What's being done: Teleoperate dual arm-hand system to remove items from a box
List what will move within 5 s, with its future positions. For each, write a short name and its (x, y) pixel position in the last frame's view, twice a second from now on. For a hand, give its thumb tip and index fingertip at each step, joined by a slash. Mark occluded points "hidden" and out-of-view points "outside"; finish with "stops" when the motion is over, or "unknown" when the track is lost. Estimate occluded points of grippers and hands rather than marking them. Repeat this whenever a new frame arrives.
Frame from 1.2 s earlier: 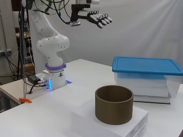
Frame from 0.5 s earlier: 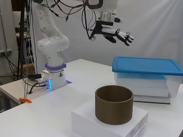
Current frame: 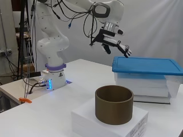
blue plastic lid: (147, 66) (147, 66) (158, 66) (171, 66) (182, 66) hidden hidden hidden hidden hidden hidden
clear plastic bin: (147, 78) (147, 78) (149, 78) (152, 78) (155, 78) stops
stack of white boxes: (142, 84) (142, 84) (145, 84) (148, 84) (151, 84) stops
red and white snack packet: hidden hidden hidden hidden (146, 71) (146, 71) (146, 71) (146, 68) (137, 55) (114, 45) (100, 59)
five-fingered robot hand: (110, 53)/(127, 57) (112, 56)/(126, 57) (117, 54)/(129, 55) (124, 51)/(133, 51) (133, 46)/(142, 46) (147, 42)/(165, 40) (143, 55)/(158, 64) (140, 61)/(156, 68) (133, 52)/(145, 54) (113, 40)/(122, 43) (100, 53)/(109, 57)

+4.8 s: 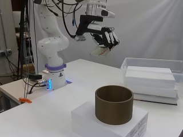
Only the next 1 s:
red and white snack packet: (101, 51) (97, 70) (116, 92)
five-fingered robot hand: (102, 46)/(110, 49) (99, 65)/(107, 69) (109, 78)/(122, 83)

